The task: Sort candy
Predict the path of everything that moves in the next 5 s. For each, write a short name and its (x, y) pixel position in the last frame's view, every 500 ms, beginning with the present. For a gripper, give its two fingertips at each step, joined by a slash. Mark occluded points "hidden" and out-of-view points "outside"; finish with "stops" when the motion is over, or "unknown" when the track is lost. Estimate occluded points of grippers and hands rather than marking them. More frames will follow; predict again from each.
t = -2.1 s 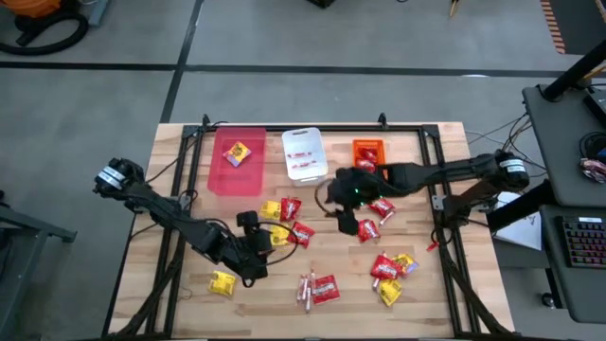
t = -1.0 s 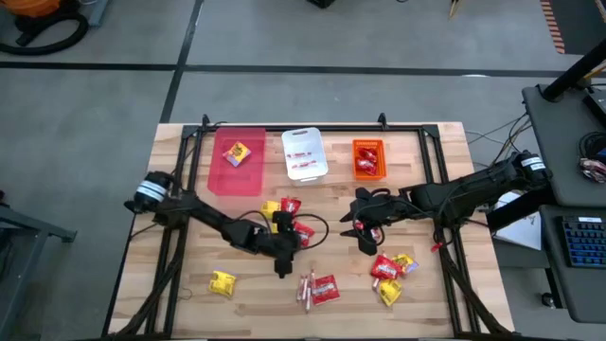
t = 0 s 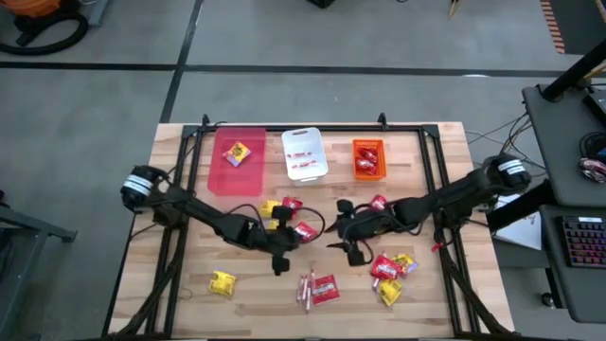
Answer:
red candy packet: (305, 232) (312, 231) (316, 232) (319, 231) hidden hidden hidden hidden hidden hidden hidden
robot's left gripper: (302, 237)/(302, 237) (308, 235)/(308, 235) (313, 235)/(313, 235) (308, 228)/(309, 232) (292, 216)/(293, 221) (290, 211)/(291, 216) stops
robot's right gripper: (326, 244)/(324, 232) (319, 237)/(319, 224) (317, 235)/(316, 227) (318, 230)/(318, 230) (359, 166)/(359, 166) (375, 155)/(375, 154) (366, 162)/(372, 158) (354, 164)/(359, 160) (364, 168)/(367, 166) (355, 159)/(358, 158) (368, 166)/(370, 165)

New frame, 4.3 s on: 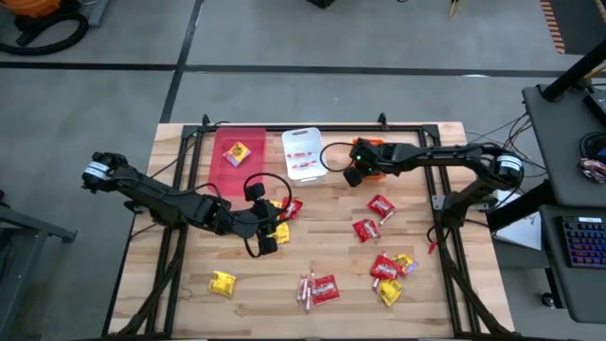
yellow candy packet: (223, 283) (223, 283) (223, 283) (223, 283) (223, 283) (223, 283) (223, 283) hidden (255, 255) (285, 260) (312, 252)
robot's left gripper: (287, 211)/(289, 217) (286, 212)/(287, 218) (286, 212)/(287, 218) (273, 235)/(274, 240) (236, 272)/(239, 275) (229, 280)/(235, 284) (229, 278)/(235, 284) (238, 275)/(238, 275) (266, 244)/(266, 244) (287, 264)/(287, 264) (313, 257)/(313, 257)
robot's right gripper: (358, 165)/(360, 164) (367, 164)/(370, 162) (363, 167)/(364, 166) (361, 162)/(362, 161) (353, 179)/(354, 178) (352, 180)/(353, 179) (352, 180)/(353, 179) (352, 180)/(353, 179) (342, 187)/(343, 185) (327, 222)/(327, 219) (334, 239)/(329, 228)

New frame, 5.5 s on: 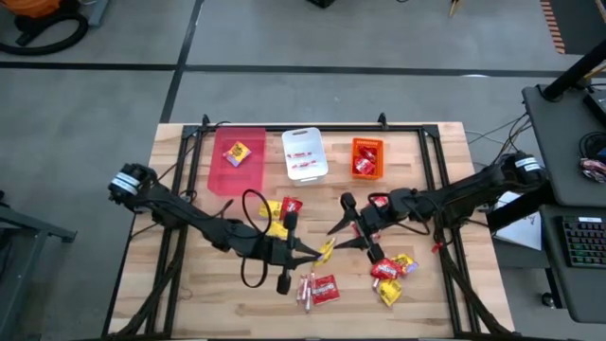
yellow candy packet: (325, 251) (323, 248) (321, 243) (315, 234) (308, 231) (297, 222) (265, 192) (241, 164) stops
robot's left gripper: (324, 256)/(324, 256) (326, 248)/(326, 248) (316, 240)/(316, 244) (308, 228)/(309, 237) (303, 227)/(303, 227) (292, 218)/(292, 218) (257, 187)/(257, 187) (235, 165)/(235, 165) (236, 160)/(236, 160) (239, 160)/(240, 161) (233, 152)/(239, 156)
robot's right gripper: (333, 247)/(328, 235) (328, 245)/(326, 241) (325, 238)/(325, 238) (320, 230)/(319, 230) (310, 232)/(310, 232) (309, 227)/(308, 218) (308, 221)/(308, 208) stops

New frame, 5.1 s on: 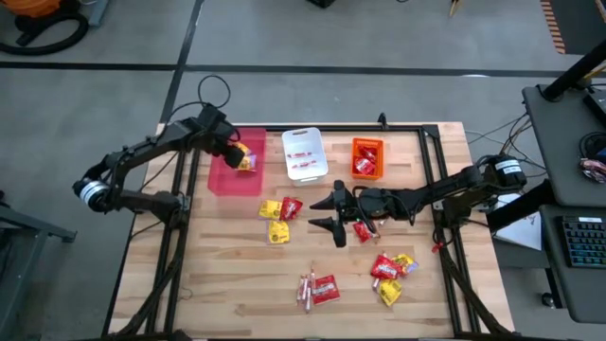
red candy packet: (365, 230) (365, 230) (365, 230) (365, 230) hidden hidden (355, 230) (347, 225) (358, 191) (366, 163) (365, 161)
robot's left gripper: (232, 150)/(238, 155) (226, 146)/(234, 150) (253, 179)/(255, 186) (261, 211)/(263, 221) (268, 227)/(270, 238) (268, 217)/(270, 229) stops
robot's right gripper: (309, 220)/(310, 208) (308, 219)/(310, 207) (310, 228)/(310, 216) (346, 241)/(351, 230) (369, 241)/(378, 232) (362, 237)/(371, 230) (357, 233)/(358, 232) (350, 228)/(350, 228) (348, 182)/(348, 182) (366, 152)/(367, 151) (352, 158)/(360, 154)

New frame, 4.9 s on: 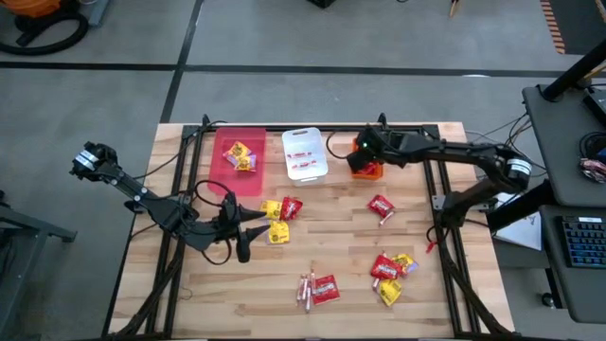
robot's left gripper: (266, 215)/(270, 225) (275, 227)/(279, 236) (280, 231)/(284, 240) (281, 234)/(285, 244) (278, 236)/(281, 246) (278, 236)/(281, 246) (278, 235)/(281, 246) (278, 227)/(282, 238) (284, 220)/(287, 231) (290, 222)/(291, 234) (290, 224)/(292, 236)
robot's right gripper: (359, 153)/(366, 149) (323, 191)/(327, 181) (321, 196)/(323, 186) (321, 195)/(323, 187) (323, 197)/(325, 189) (322, 199)/(324, 191) (323, 222)/(323, 214) (348, 226)/(352, 221) (387, 224)/(390, 217) (390, 219)/(390, 212) (393, 221)/(393, 214)

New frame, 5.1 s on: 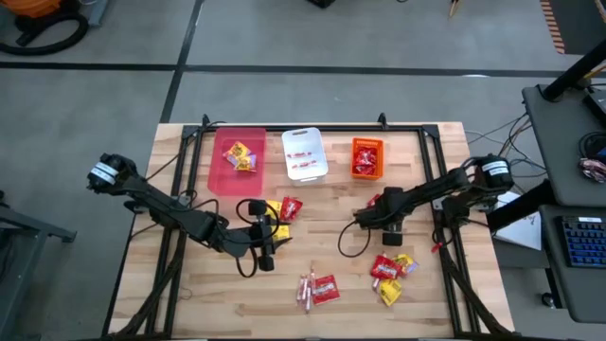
robot's left gripper: (290, 225)/(292, 237) (290, 225)/(292, 237) (290, 225)/(292, 237) (280, 224)/(283, 235) (273, 231)/(276, 242) stops
robot's right gripper: (392, 223)/(392, 216) (383, 225)/(383, 225) (361, 224)/(361, 223) (312, 177)/(312, 176) (308, 147)/(308, 146) (310, 149)/(310, 149) (313, 150)/(313, 148) (313, 152)/(313, 149) (305, 152)/(305, 149) stops

